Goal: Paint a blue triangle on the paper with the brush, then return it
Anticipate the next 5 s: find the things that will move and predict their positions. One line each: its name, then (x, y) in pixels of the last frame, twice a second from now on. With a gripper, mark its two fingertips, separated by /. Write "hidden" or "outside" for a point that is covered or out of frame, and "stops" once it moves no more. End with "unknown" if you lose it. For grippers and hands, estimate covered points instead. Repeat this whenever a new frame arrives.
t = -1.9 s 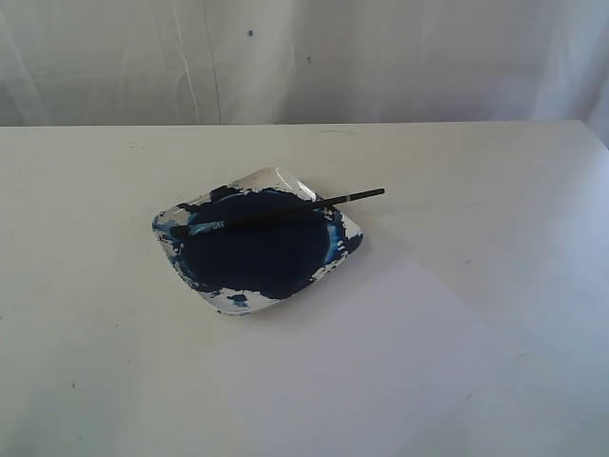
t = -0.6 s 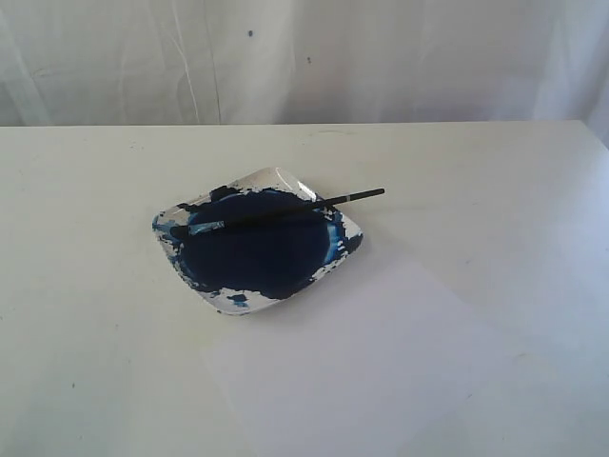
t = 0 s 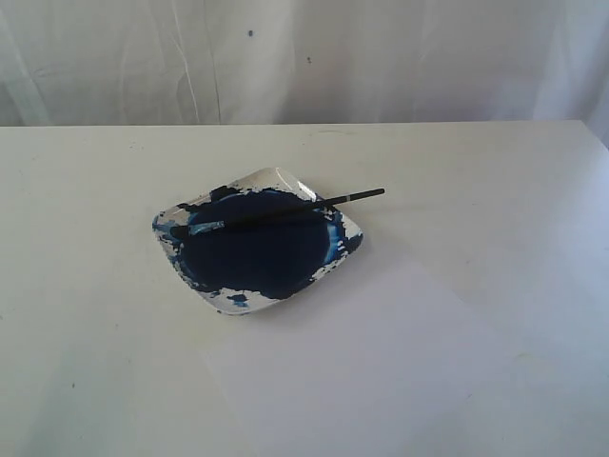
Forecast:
robot's left gripper: outside outside outside (200, 179)/(201, 178) (263, 314)/(265, 314) (283, 352)/(285, 352) (297, 347)/(299, 347) stops

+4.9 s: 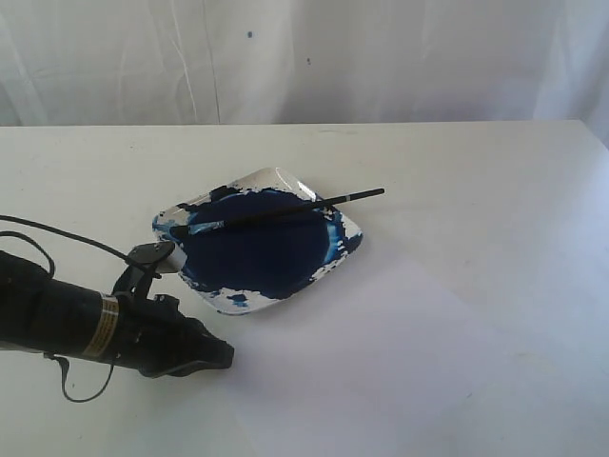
robot's right gripper: outside outside outside outside outside outside outside (550, 173)/(550, 173) (494, 154)/(494, 154) (451, 168)/(451, 168) (438, 180)/(438, 180)

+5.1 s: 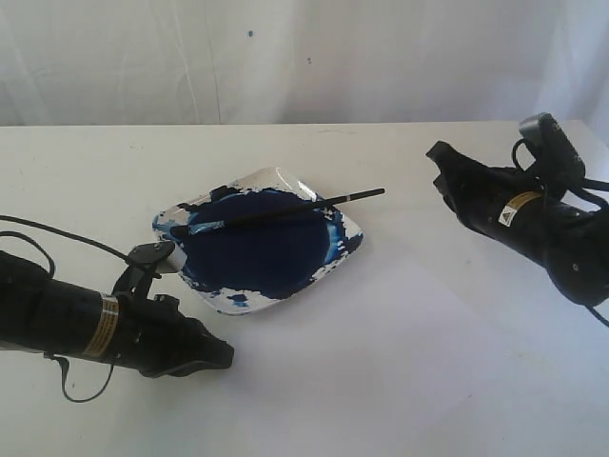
black paintbrush: (278, 212) (278, 212) (278, 212) (278, 212) (278, 212) (278, 212) (277, 210) (277, 207) (275, 203) stops
robot's right gripper: (439, 181)/(439, 181) (406, 175)/(410, 182) (375, 145)/(409, 196) (343, 138)/(372, 194) (342, 153)/(369, 210) (331, 150)/(354, 202) (332, 164)/(350, 199) (333, 167)/(347, 196) (332, 171)/(339, 190) (333, 175)/(337, 185) (332, 174)/(336, 181)

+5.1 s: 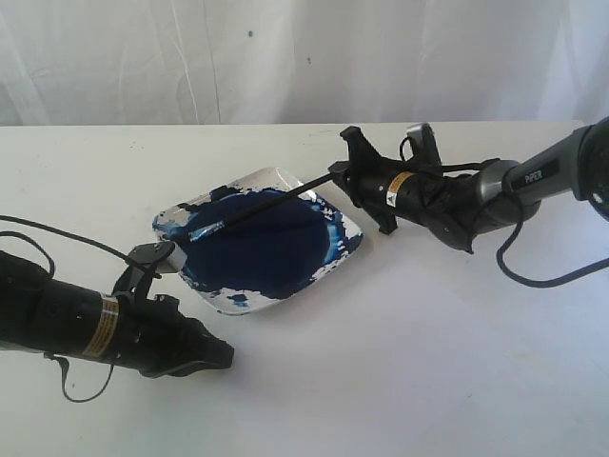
black paintbrush: (271, 202) (268, 185) (264, 159) (274, 113) (288, 98) (344, 110) (374, 114) (380, 115) (379, 118) stops
robot's right gripper: (331, 173)/(334, 180) (321, 140)/(326, 146) (310, 101)/(314, 104) (301, 47)/(306, 49) (297, 4)/(304, 3) (347, 33)/(355, 33) (386, 47)/(395, 48) (388, 47)/(396, 48) (377, 30)/(386, 32) (390, 34)/(398, 36) (386, 55)/(394, 56)

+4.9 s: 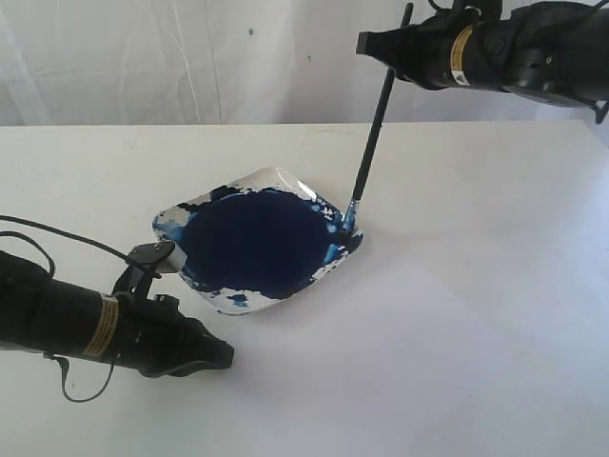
black paintbrush: (377, 124) (379, 108) (385, 72) (333, 149) (326, 204) (320, 238) (322, 250) (333, 251) (360, 240) (393, 233) (413, 228)
robot's right gripper: (386, 54)/(395, 55) (390, 34)/(399, 36) outside (347, 28)/(356, 30) (325, 99)/(333, 101) (318, 140)/(326, 142) (320, 152)/(327, 154) (327, 153)/(334, 154) (347, 146)/(355, 146) (373, 140)/(382, 139) (393, 135)/(401, 134)

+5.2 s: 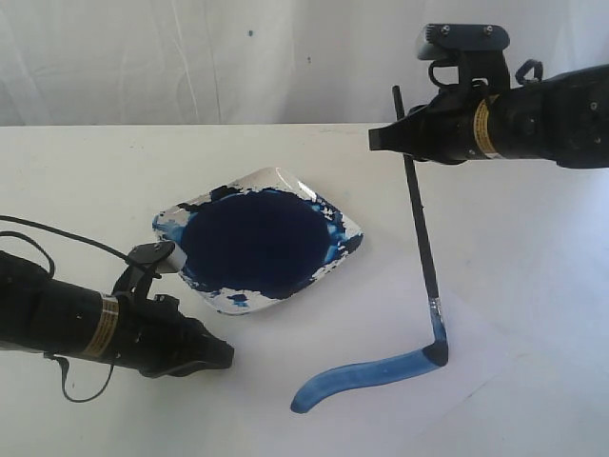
black paintbrush: (421, 226) (396, 210) (344, 208) (318, 228) (315, 232) (312, 235) (329, 210) (349, 190) (364, 173) (380, 167) (385, 164)
robot's right gripper: (393, 135)/(402, 134) (386, 97)/(395, 98) (325, 106)/(332, 109) (311, 129)/(317, 132) (308, 145)/(314, 147) (301, 137)/(307, 138) (317, 119)/(323, 120) (336, 102)/(343, 102) (356, 88)/(364, 88) (377, 84)/(385, 85) (389, 71)/(397, 71)

